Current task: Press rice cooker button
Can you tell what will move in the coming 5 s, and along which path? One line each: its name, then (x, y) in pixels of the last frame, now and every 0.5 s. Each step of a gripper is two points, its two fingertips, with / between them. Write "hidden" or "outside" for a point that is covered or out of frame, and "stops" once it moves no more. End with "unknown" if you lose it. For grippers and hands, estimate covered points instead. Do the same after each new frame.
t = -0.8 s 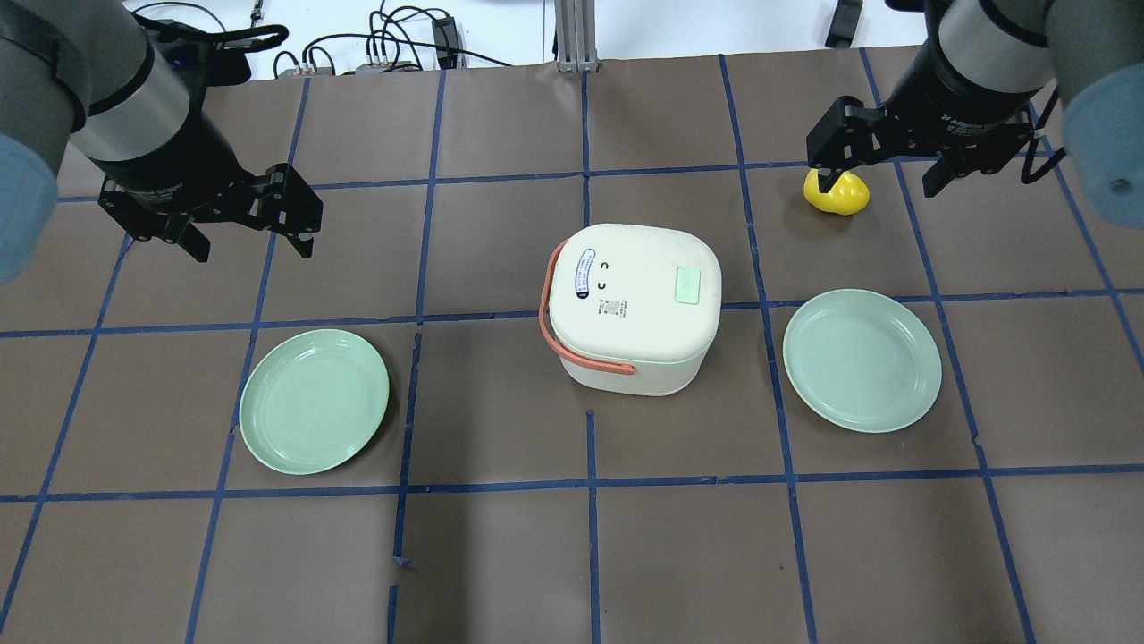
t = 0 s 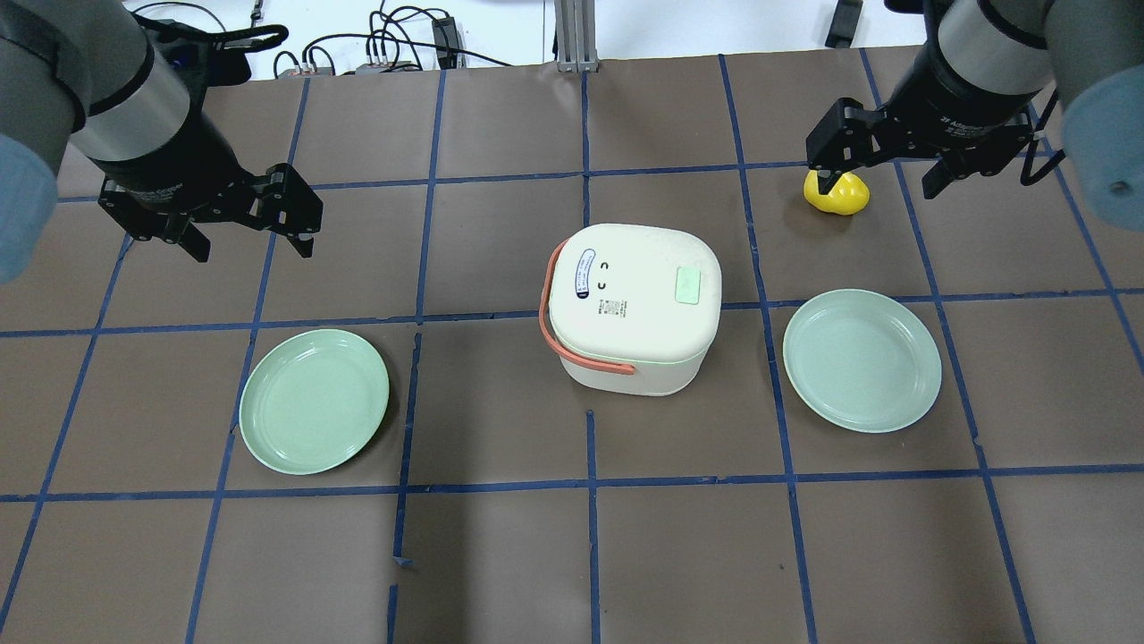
robot's right gripper: (826, 185)/(923, 189) (823, 188)/(919, 193) (811, 187)/(903, 194) (791, 193)/(833, 198) (776, 226)/(777, 226) (777, 240)/(778, 240) (743, 254)/(743, 254) (713, 265)/(713, 265) (697, 277)/(697, 277) (693, 283)/(693, 283) (692, 286)/(692, 286)

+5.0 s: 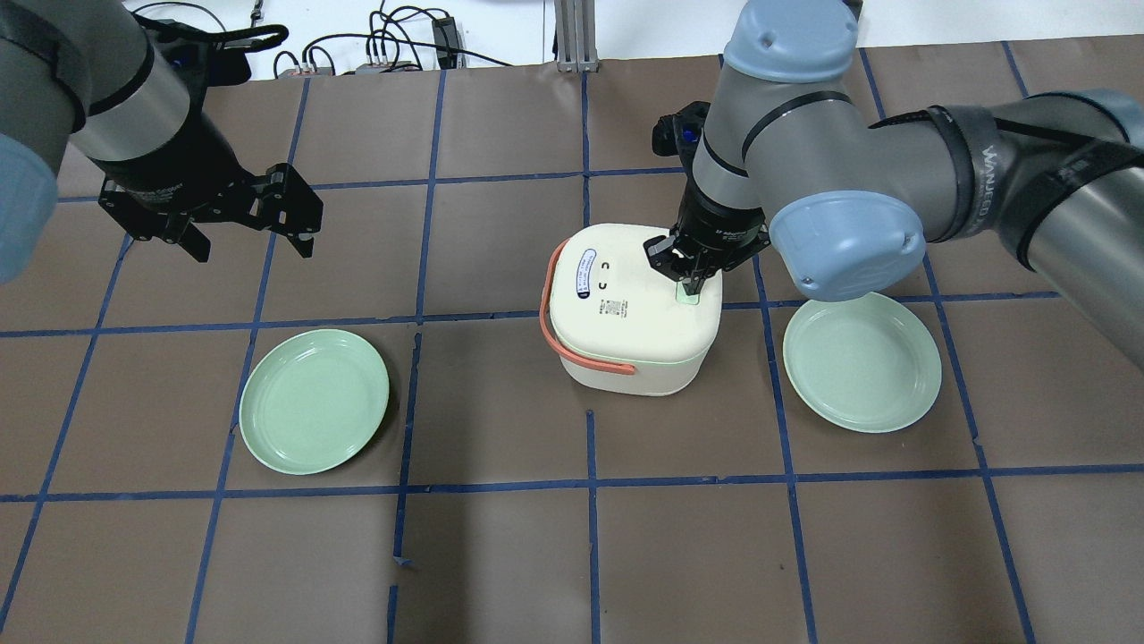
robot's right gripper: (692, 286)/(692, 286) (692, 284)/(692, 284) (687, 243)/(701, 240) (694, 198)/(774, 187) (779, 154)/(870, 153) (799, 144)/(891, 145) (803, 142)/(896, 142) (807, 126)/(900, 125) (805, 155)/(898, 154) (805, 168)/(898, 167) (806, 168)/(899, 168)

